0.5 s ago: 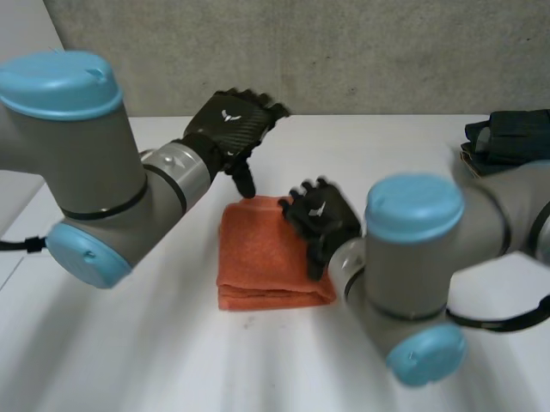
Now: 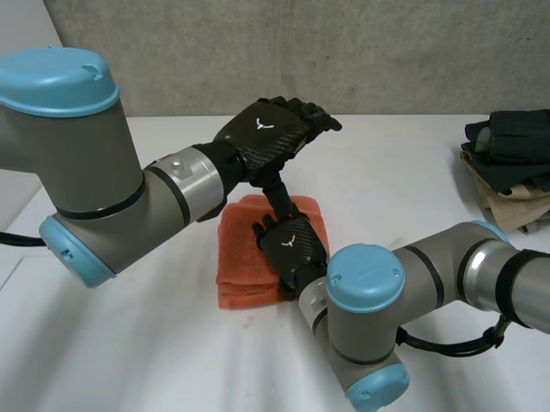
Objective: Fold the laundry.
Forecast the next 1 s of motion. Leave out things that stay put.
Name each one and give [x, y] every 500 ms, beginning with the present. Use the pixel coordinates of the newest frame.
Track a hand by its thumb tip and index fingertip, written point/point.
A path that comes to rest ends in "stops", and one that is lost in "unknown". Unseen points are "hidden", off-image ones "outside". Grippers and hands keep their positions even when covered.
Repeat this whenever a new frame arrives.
orange folded towel: [275, 252] [370, 129] [494, 103]
left robot hand: [286, 215]/[339, 127] [287, 151]/[337, 50] [289, 146]/[337, 40]
right robot hand: [288, 295]/[256, 227] [386, 139]/[372, 99] outside

